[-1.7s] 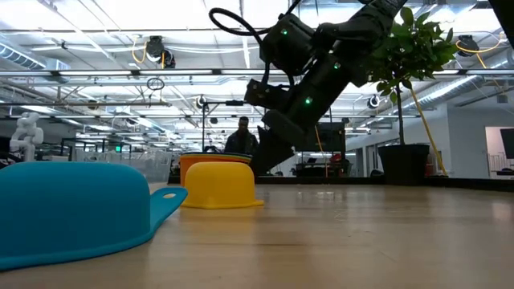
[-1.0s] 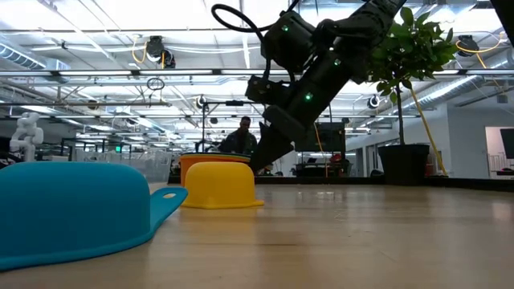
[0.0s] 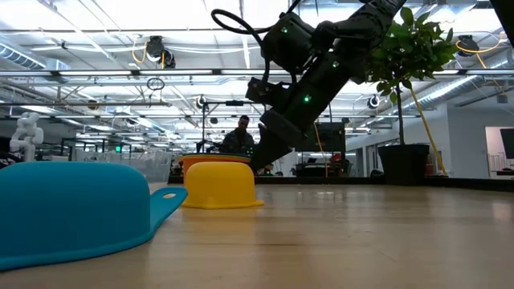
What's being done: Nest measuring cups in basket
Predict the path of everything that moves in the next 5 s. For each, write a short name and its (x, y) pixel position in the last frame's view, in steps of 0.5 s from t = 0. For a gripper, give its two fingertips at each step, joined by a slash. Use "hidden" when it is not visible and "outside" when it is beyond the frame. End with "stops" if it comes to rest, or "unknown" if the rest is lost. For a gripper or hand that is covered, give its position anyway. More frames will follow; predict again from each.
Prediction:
robot's left gripper: outside outside outside outside outside outside (165, 15)/outside (165, 66)/(185, 34) (138, 121)/(167, 95) (126, 146)/(158, 128) (133, 168)/(168, 151)
robot's right gripper: (254, 170)/(259, 166) (251, 169)/(257, 165) (257, 161)/(262, 157) (280, 146)/(283, 144) (302, 125)/(302, 124) (303, 120)/(302, 120) (327, 125)/(320, 124) (363, 130)/(347, 128) (386, 129)/(363, 127) stops

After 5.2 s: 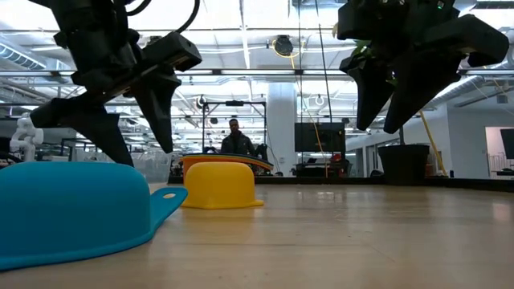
yellow measuring cup: (215, 186) (215, 186) (215, 186) (215, 186) (229, 183) (251, 161) (264, 144) (279, 73) (288, 40) (307, 29) (333, 29)
robot's left gripper: (133, 168)/(168, 151) (133, 170)/(170, 153) (126, 200)/(163, 179) (135, 198)/(156, 186) (171, 179)/(172, 179) (198, 128)/(199, 127) (212, 108)/(213, 108) (228, 39)/(228, 39) (233, 10)/(233, 9) outside outside
robot's right gripper: (387, 129)/(363, 127) (387, 129)/(363, 127) (386, 129)/(363, 127) (386, 129)/(363, 127) (386, 129)/(362, 126) (401, 131)/(375, 131) (403, 132)/(377, 131) (391, 63)/(377, 68) (369, 1)/(358, 8) outside outside

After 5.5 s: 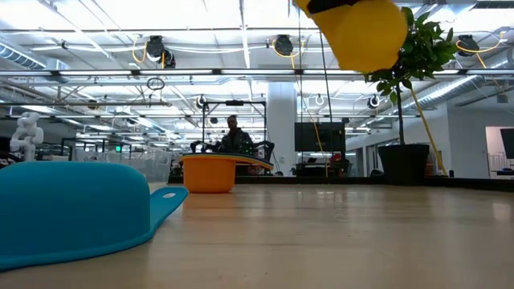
yellow measuring cup: (358, 29) (354, 35) (379, 9) hidden hidden hidden hidden hidden hidden hidden hidden
robot's right gripper: (309, 11)/(308, 16) (311, 18)/(311, 18) outside outside outside outside outside outside outside outside outside

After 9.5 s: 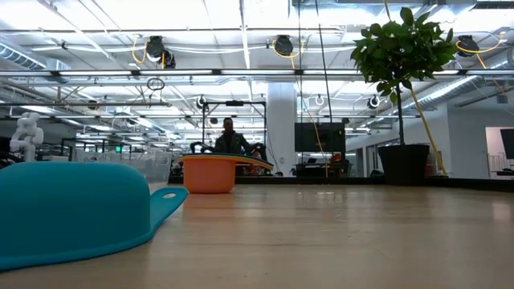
yellow measuring cup: hidden hidden hidden hidden hidden hidden hidden hidden hidden (249, 11) (229, 63)
robot's left gripper: outside outside outside outside outside outside outside outside outside (145, 8)/(148, 9) (176, 22)/(177, 21)
robot's right gripper: outside outside outside outside outside outside outside outside outside outside (263, 34)/(263, 34)

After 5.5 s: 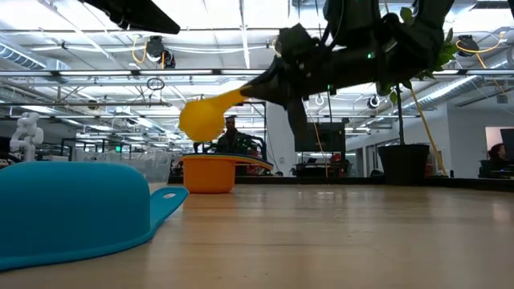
yellow measuring cup: (209, 116) (211, 127) (213, 136) (214, 140) (214, 144) (214, 153) (214, 164) stops
robot's left gripper: (179, 30)/(180, 29) (179, 32)/(180, 31) (179, 32)/(180, 31) (179, 32)/(180, 31) (179, 32)/(180, 31) (179, 32)/(181, 31) (178, 28)/(179, 26) (177, 29)/(179, 26) (174, 39)/(175, 36) (195, 44)/(197, 40) (230, 22)/(231, 15)
robot's right gripper: (243, 91)/(243, 91) (245, 105)/(245, 105) (246, 111)/(246, 111) (247, 118)/(246, 111) (250, 129)/(249, 119) (258, 143)/(257, 132) (259, 142)/(257, 131) (261, 128)/(262, 121) (282, 106)/(281, 102) (305, 111)/(301, 108) (341, 111)/(330, 110)

